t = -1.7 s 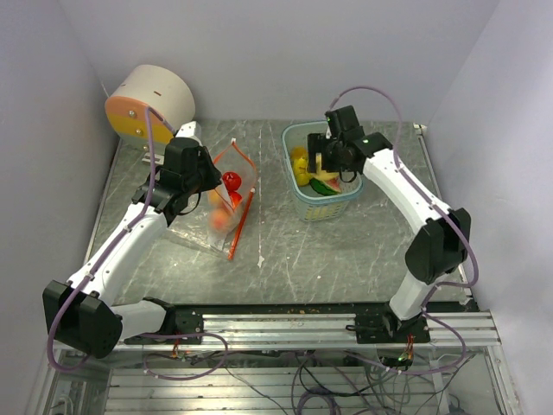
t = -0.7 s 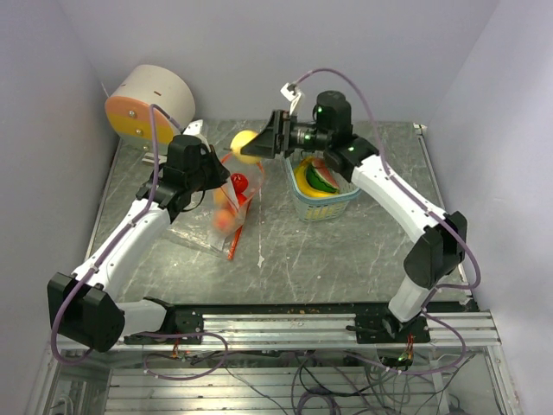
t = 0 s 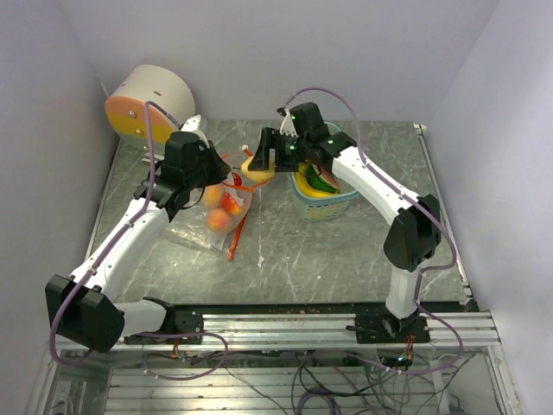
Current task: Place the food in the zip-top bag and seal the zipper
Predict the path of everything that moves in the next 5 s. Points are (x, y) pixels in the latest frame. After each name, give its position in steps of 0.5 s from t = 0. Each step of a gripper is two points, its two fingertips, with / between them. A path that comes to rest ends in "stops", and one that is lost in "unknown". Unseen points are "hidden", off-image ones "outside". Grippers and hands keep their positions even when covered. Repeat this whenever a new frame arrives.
yellow pear: (257, 169) (251, 182) (244, 195) (244, 195) (244, 197) (251, 196) (271, 188) (275, 199) (285, 203) (283, 226) (291, 227)
clear zip bag with orange zipper: (233, 190) (238, 188) (243, 187) (243, 188) (243, 191) (248, 187) (264, 174) (270, 179) (278, 184) (277, 202) (282, 204)
red tomato: (232, 181) (239, 180) (245, 179) (246, 179) (247, 180) (248, 177) (254, 165) (262, 170) (267, 174) (265, 199) (271, 201)
red-orange apple: (231, 203) (233, 203) (235, 202) (235, 202) (236, 203) (240, 194) (255, 169) (259, 171) (268, 176) (255, 199) (259, 201)
peach with green leaf: (213, 195) (221, 194) (229, 194) (229, 194) (229, 193) (232, 184) (244, 161) (244, 164) (251, 164) (245, 192) (250, 193)
orange peach: (219, 220) (224, 218) (230, 216) (230, 216) (229, 217) (236, 210) (258, 188) (257, 193) (266, 196) (259, 225) (267, 226)
robot's left gripper: (229, 168)/(229, 168) (232, 166)/(232, 166) (233, 171)/(233, 171) (234, 171)/(234, 171) (238, 170)/(238, 170) (224, 161)/(247, 159) (200, 134)/(225, 144) (228, 143)/(244, 162) (246, 148)/(257, 169) (258, 151)/(264, 172) (262, 159)/(266, 179)
robot's right gripper: (250, 169)/(269, 170) (241, 180)/(268, 175) (251, 137)/(282, 138) (243, 146)/(262, 149) (247, 151)/(252, 152) (250, 146)/(251, 146) (250, 133)/(251, 133) (256, 146)/(255, 145) (261, 152)/(260, 152) (265, 160)/(264, 159) (273, 165)/(272, 165)

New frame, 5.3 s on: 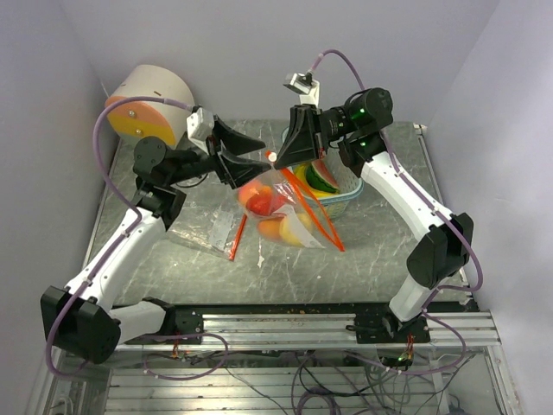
yellow pear: (296, 228) (294, 223) (289, 216) (266, 204) (264, 206) (263, 205) (265, 205) (268, 209) (267, 205) (263, 209) (268, 208)
clear zip bag with orange zipper: (284, 206) (280, 202) (273, 197) (252, 182) (250, 185) (248, 184) (250, 184) (253, 186) (253, 184) (250, 189) (255, 185)
red tomato: (275, 202) (268, 206) (260, 208) (235, 194) (231, 198) (229, 198) (231, 198) (239, 201) (237, 198) (232, 200) (238, 199)
red-orange apple: (262, 202) (258, 206) (253, 208) (237, 194) (235, 198) (233, 198) (234, 198) (236, 200) (235, 197) (232, 199) (238, 198)
peach with green leaf: (252, 194) (240, 203) (228, 209) (211, 195) (208, 201) (207, 199) (208, 198) (210, 201) (209, 198) (206, 200) (212, 197)
orange peach: (271, 227) (264, 229) (256, 229) (234, 217) (233, 223) (230, 220) (231, 219) (235, 223) (233, 219) (230, 224) (235, 220)
robot's left gripper: (265, 145)/(270, 166) (275, 158)/(277, 177) (278, 173)/(278, 173) (268, 152)/(268, 152) (257, 152)/(257, 152) (259, 155)/(259, 155) stops
robot's right gripper: (274, 166)/(274, 165) (276, 166)/(275, 166) (278, 160)/(277, 160) (282, 133)/(281, 133) (284, 138)/(305, 128) (286, 128)/(290, 110) (275, 142)/(269, 125) (263, 142)/(260, 133) (262, 140)/(262, 139) (266, 144)/(265, 143) (269, 142)/(269, 141)

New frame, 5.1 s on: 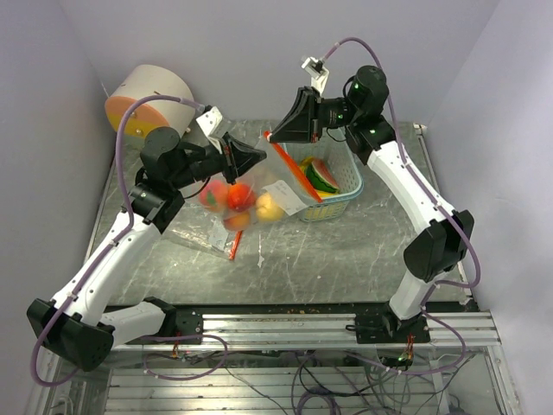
yellow pear: (270, 207) (287, 208) (285, 200) (278, 199) (270, 202) (264, 199) (236, 182) (192, 164) hidden (142, 189) (142, 189)
clear zip bag with orange zipper: (257, 183) (271, 186) (270, 181) (262, 181) (253, 182) (245, 180) (219, 172) (165, 173) (134, 186) (123, 194) (122, 195)
red tomato: (240, 198) (263, 200) (261, 195) (254, 193) (245, 197) (240, 194) (236, 188) hidden hidden (112, 196) (112, 196)
red-orange apple: (240, 197) (253, 199) (250, 194) (245, 193) (234, 196) (230, 194) (210, 185) (179, 179) hidden (126, 206) (126, 206)
peach with green leaf: (213, 195) (231, 201) (229, 196) (222, 194) (213, 200) (209, 197) (192, 196) (163, 204) (143, 216) (111, 219) (107, 219)
orange peach: (237, 218) (259, 220) (257, 212) (250, 212) (242, 219) (238, 215) (218, 206) (186, 198) hidden (138, 214) (138, 214)
robot's left gripper: (266, 154)/(266, 154) (269, 149)/(274, 157) (273, 152)/(273, 152) (266, 149)/(266, 149) (245, 140)/(245, 140) (239, 140)/(239, 140) (216, 115)/(216, 115) (141, 130)/(144, 129) (188, 133)/(208, 138) (232, 193)/(254, 201) (225, 217)/(248, 221)
robot's right gripper: (270, 138)/(269, 137) (269, 143)/(268, 143) (270, 146)/(269, 145) (275, 151)/(274, 150) (292, 169)/(292, 168) (305, 182)/(305, 182) (303, 156)/(318, 144) (265, 160)/(282, 147) (265, 161)/(286, 153) (293, 147)/(316, 143) (300, 151)/(323, 148)

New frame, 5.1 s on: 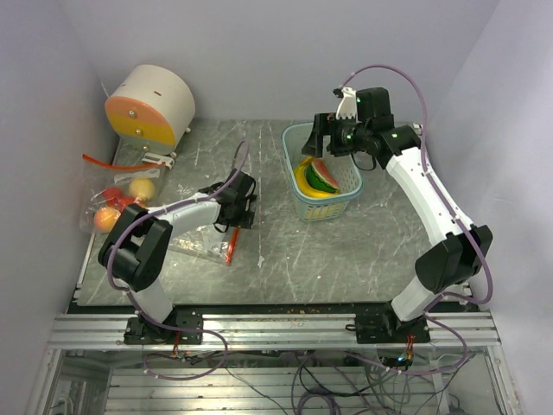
clear zip bag with orange zipper: (203, 222) (204, 221) (221, 189) (237, 159) (238, 159) (241, 160) (225, 162) (207, 164) (210, 163) (217, 162) (219, 172)
robot's left gripper: (225, 221)/(247, 225) (236, 223)/(236, 223) (238, 180)/(238, 180) (247, 156)/(247, 156) (251, 154)/(251, 154) (234, 156)/(234, 156) (195, 152)/(195, 152) (189, 160)/(189, 160) (193, 160)/(193, 160) (205, 161)/(205, 161) (187, 162)/(187, 162)
robot's right gripper: (303, 150)/(326, 148) (314, 152)/(337, 151) (293, 156)/(311, 151) (259, 144)/(273, 141) (246, 140)/(249, 139) (254, 146)/(255, 146) (280, 147)/(281, 147) (263, 136)/(272, 133) (253, 141)/(268, 137) (225, 158)/(242, 152) (257, 169)/(277, 164)

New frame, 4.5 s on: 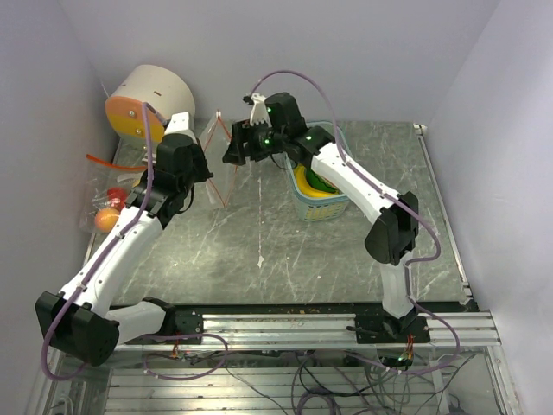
clear zip bag with orange zipper: (218, 162) (219, 173) (220, 173) (220, 169) (221, 168) (222, 167) (222, 167) (224, 168) (225, 168) (224, 167) (230, 168)
yellow banana bunch: (312, 178) (312, 178) (312, 178) (312, 178) (311, 179) (314, 177) (323, 151) (293, 120) (253, 120) (234, 143) (239, 151)
light blue plastic basket: (322, 171) (322, 171) (322, 171) (322, 171) (322, 171) (324, 169) (329, 162) stops
robot's left gripper: (205, 160)/(205, 160) (187, 163)/(187, 163) (185, 173)/(185, 173) (194, 170)/(194, 170) (197, 168)/(197, 168) (199, 168)/(199, 168) (199, 168)/(199, 168) (201, 168)/(201, 168) (205, 168)/(205, 168) (208, 161)/(208, 161) (213, 161)/(213, 161)
robot's right gripper: (224, 159)/(241, 154) (258, 171)/(278, 166) (242, 166)/(262, 157) (268, 129)/(292, 129) (293, 152)/(320, 154) (300, 163)/(309, 163) (309, 153)/(311, 153) (290, 108)/(291, 108) (256, 103)/(255, 103) (245, 137)/(244, 137) (242, 140)/(241, 140)

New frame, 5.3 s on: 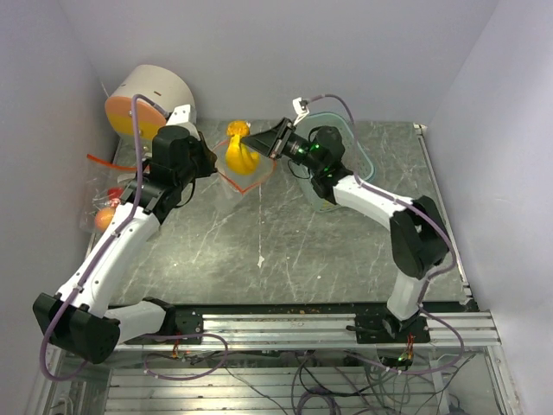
clear zip bag with orange zipper: (242, 171) (236, 180) (234, 187) (230, 188) (237, 190) stops
yellow banana bunch: (241, 150) (227, 181) (223, 198) (217, 199) (232, 202) stops
light blue plastic basket: (331, 163) (331, 163) (332, 161) (338, 157) stops
robot's right gripper: (242, 139)/(243, 139) (256, 129)/(275, 127) (306, 164)/(330, 165) (310, 154)/(335, 151) (325, 132)/(350, 132) (320, 164)/(343, 163) (324, 178)/(344, 176) (333, 164)/(334, 164) (332, 126)/(341, 126) (316, 161)/(336, 161) (315, 172)/(328, 171)

